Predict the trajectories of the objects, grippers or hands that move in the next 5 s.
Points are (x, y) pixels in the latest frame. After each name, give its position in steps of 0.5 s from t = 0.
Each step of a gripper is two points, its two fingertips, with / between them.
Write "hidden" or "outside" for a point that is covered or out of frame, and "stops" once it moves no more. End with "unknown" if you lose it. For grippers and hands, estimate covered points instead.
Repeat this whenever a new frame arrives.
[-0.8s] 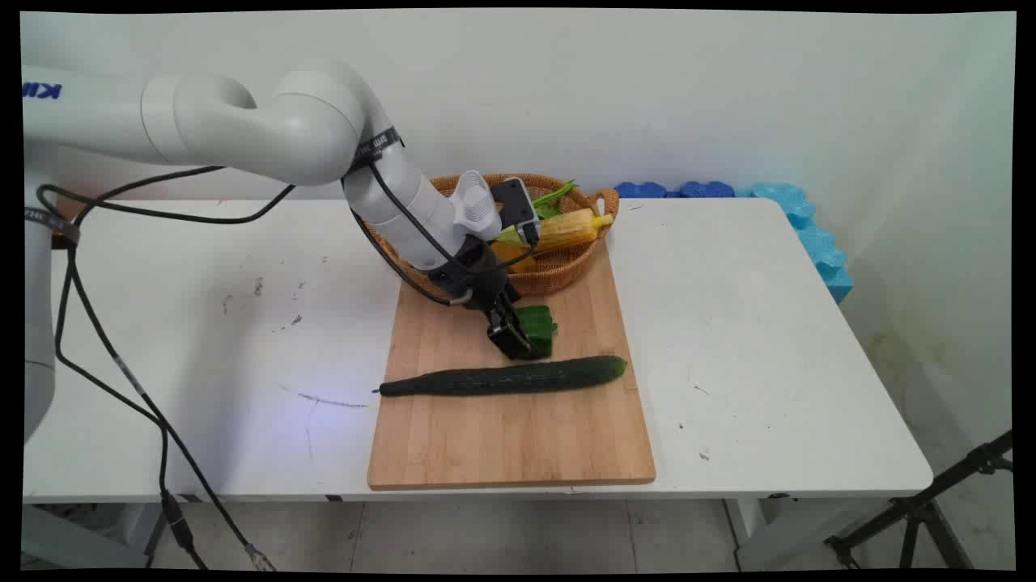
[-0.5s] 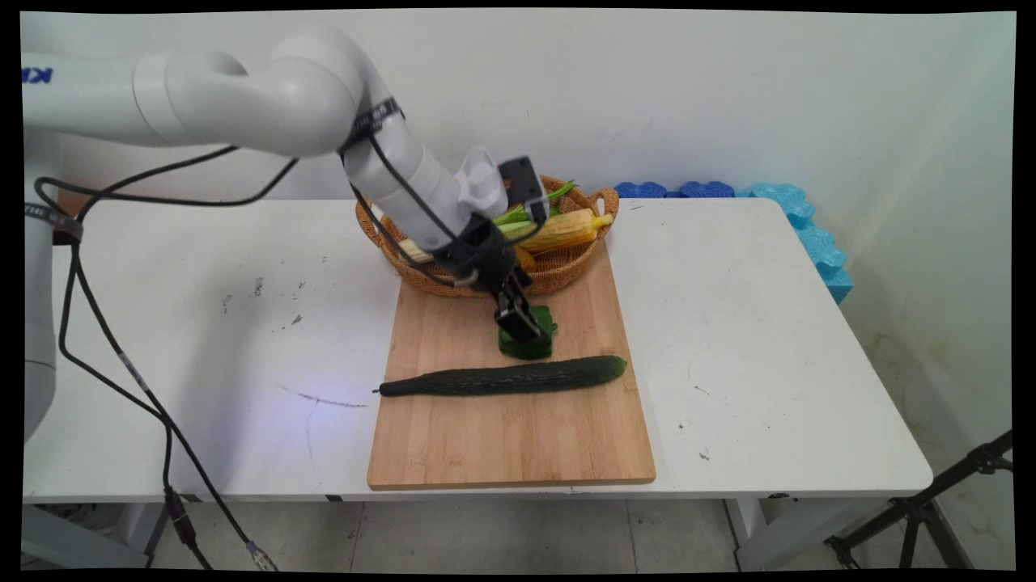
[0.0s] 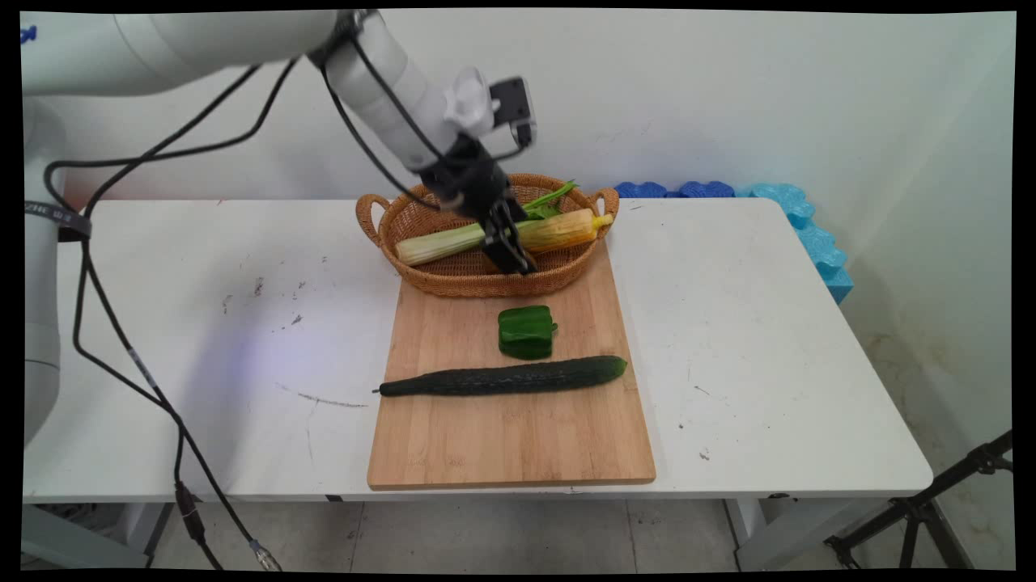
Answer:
brownish-yellow potato: (510, 259) (510, 259) (510, 259) (511, 259) (513, 259) (513, 257) (517, 224) (525, 225) (535, 248) (537, 309) (540, 371)
black robot gripper: (521, 273)/(529, 254) (497, 241)/(508, 205) (489, 247)/(503, 205) (488, 256)/(506, 221) (491, 261)/(507, 237) (492, 259)/(507, 238) (495, 226)/(507, 204) (501, 231)/(510, 205) (507, 258)/(514, 228) (512, 323)/(516, 292) (516, 388)/(519, 356)

